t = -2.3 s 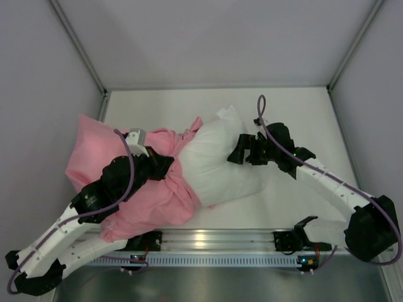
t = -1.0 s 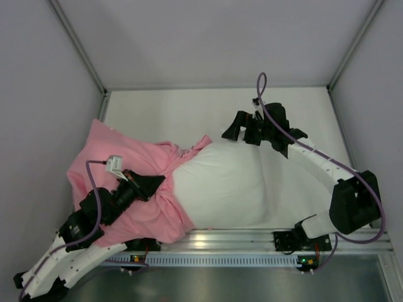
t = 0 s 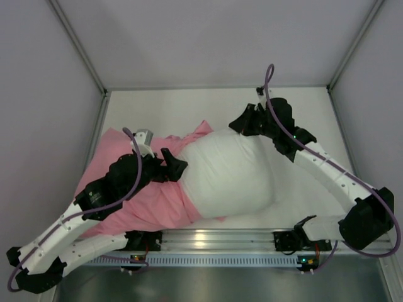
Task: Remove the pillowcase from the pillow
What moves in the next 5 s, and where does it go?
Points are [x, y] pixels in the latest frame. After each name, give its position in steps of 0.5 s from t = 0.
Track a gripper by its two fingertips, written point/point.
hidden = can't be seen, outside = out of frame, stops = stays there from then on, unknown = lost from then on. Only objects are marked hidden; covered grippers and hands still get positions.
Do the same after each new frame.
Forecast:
white pillow: [188, 179] [189, 169] [205, 162] [212, 159] [180, 167] [184, 169] [189, 171] [198, 168] [222, 160] [235, 155] [241, 154]
pink pillowcase: [140, 184] [140, 176] [159, 165] [167, 158] [132, 168] [135, 172] [141, 173] [147, 173] [164, 165] [179, 161] [185, 160]
robot's left gripper: [167, 162]/[186, 163] [161, 140]/[186, 139] [152, 132]/[177, 129] [165, 135]/[189, 134] [177, 99]/[203, 102] [180, 121]/[201, 127] [180, 131]/[181, 131] [139, 131]/[139, 131] [139, 129]/[157, 122] [140, 150]/[159, 140] [148, 158]/[163, 146]
robot's right gripper: [229, 125]/[230, 125] [226, 104]/[227, 104] [249, 102]/[250, 103] [264, 115]/[265, 116] [221, 122]/[221, 121] [225, 123]/[226, 123] [228, 126]/[229, 125] [253, 117]/[254, 117] [288, 108]/[289, 108] [299, 102]/[300, 103] [302, 103]/[302, 104]

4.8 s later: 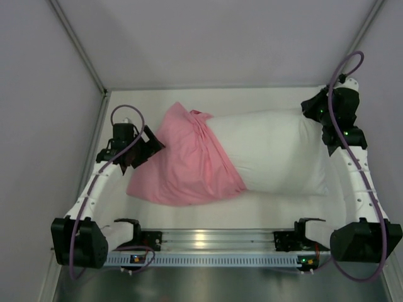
white pillow: [241, 154] [240, 154] [239, 154] [238, 154] [236, 154] [236, 154] [232, 159] [220, 164] [218, 160] [245, 159] [247, 150]
pink pillowcase: [185, 160] [184, 160] [183, 160] [182, 161] [181, 162] [181, 164] [176, 170] [155, 174] [150, 170] [185, 169] [188, 158]
robot's left gripper: [147, 159]/[163, 147] [137, 158]/[152, 144] [159, 148]/[159, 148] [136, 132]/[137, 131] [192, 141]/[211, 138] [209, 149]/[211, 149] [171, 157]/[171, 157] [138, 172]/[138, 172] [128, 171]/[128, 171] [71, 176]/[71, 176] [99, 171]/[103, 169]
robot's right gripper: [303, 103]/[304, 104] [297, 102]/[298, 103] [297, 102]/[298, 102] [296, 103]/[297, 103] [294, 104]/[295, 104] [293, 104]/[294, 105] [297, 107]/[298, 108] [292, 113]/[293, 114] [292, 111]/[293, 111] [310, 110]/[310, 111] [312, 104]/[313, 104]

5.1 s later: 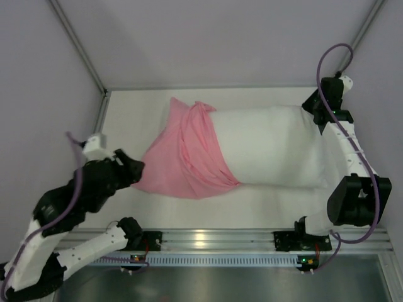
white pillow: [247, 148] [244, 149] [242, 150] [234, 154] [212, 151] [217, 174] [217, 175] [217, 175] [215, 172] [212, 165] [211, 163]
pink pillowcase: [188, 156] [186, 157] [185, 157] [170, 163] [139, 143] [151, 186] [152, 185] [153, 184] [150, 181] [144, 171] [142, 161]
robot's left gripper: [129, 167]/[142, 163] [170, 169]/[191, 166] [192, 157]/[206, 157] [168, 161]/[168, 161] [116, 168]/[116, 168] [157, 165]/[174, 164] [156, 173]/[174, 170] [174, 202]/[186, 198] [177, 205]/[192, 199] [177, 203]/[177, 203] [169, 179]/[169, 179]
robot's right gripper: [307, 103]/[308, 103] [303, 105]/[303, 106] [301, 107]/[302, 108] [300, 108]/[301, 109] [288, 113]/[289, 114] [264, 95]/[288, 100] [210, 147]/[229, 139] [207, 211]/[221, 198] [197, 214]/[212, 202] [199, 197]/[217, 186] [207, 191]/[225, 177]

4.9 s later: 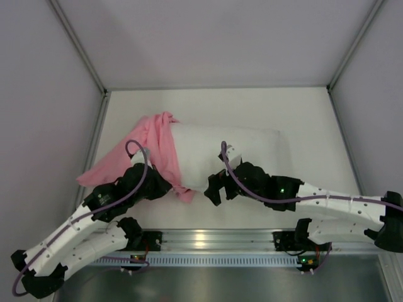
white pillow: [211, 162] [210, 165] [207, 166] [211, 163] [208, 159] [206, 160] [204, 161] [203, 161] [202, 161] [212, 147] [232, 133]
pink pillowcase: [142, 160] [140, 164] [137, 169] [137, 188] [141, 199] [140, 201] [139, 201] [138, 201] [139, 205] [152, 207] [188, 191]
robot's left gripper: [170, 185]/[170, 185] [163, 187]/[183, 181] [171, 184]/[171, 184] [185, 165]/[185, 165] [181, 168]/[181, 168] [176, 172]/[176, 172] [176, 173]/[176, 173] [175, 173]/[175, 173] [176, 175]/[176, 175] [194, 181]/[194, 181] [195, 185]/[195, 185]
robot's right gripper: [205, 192]/[223, 179] [209, 192]/[227, 178] [205, 194]/[224, 180] [198, 194]/[215, 173] [211, 183]/[224, 161] [232, 145]/[257, 137] [254, 151]/[275, 157] [266, 155]/[285, 164] [250, 154]/[253, 156] [252, 117]/[252, 117] [279, 72]/[280, 73]

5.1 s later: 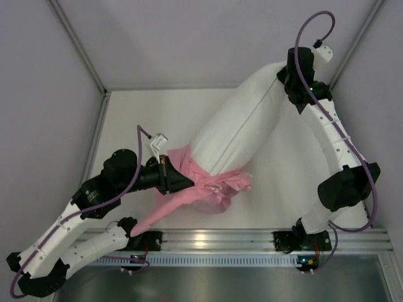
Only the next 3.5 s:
white pillow: [238, 129] [246, 124] [286, 132] [288, 130] [273, 142] [255, 158] [258, 166] [257, 169]
pink pillowcase: [198, 187] [199, 176] [206, 182] [152, 190] [148, 190] [145, 155] [141, 153] [142, 153]
robot's left gripper: [193, 184]/[193, 184] [186, 183]/[186, 183] [168, 187]/[168, 187] [141, 176]/[141, 176] [171, 154]/[171, 154] [157, 105]/[157, 105] [137, 110]/[138, 110] [127, 118]/[145, 105]
robot's right gripper: [287, 70]/[287, 70] [304, 71]/[304, 71] [349, 73]/[350, 73] [358, 65]/[358, 65] [346, 105]/[347, 105] [330, 136]/[340, 151] [334, 105]/[353, 126] [291, 114]/[315, 126]

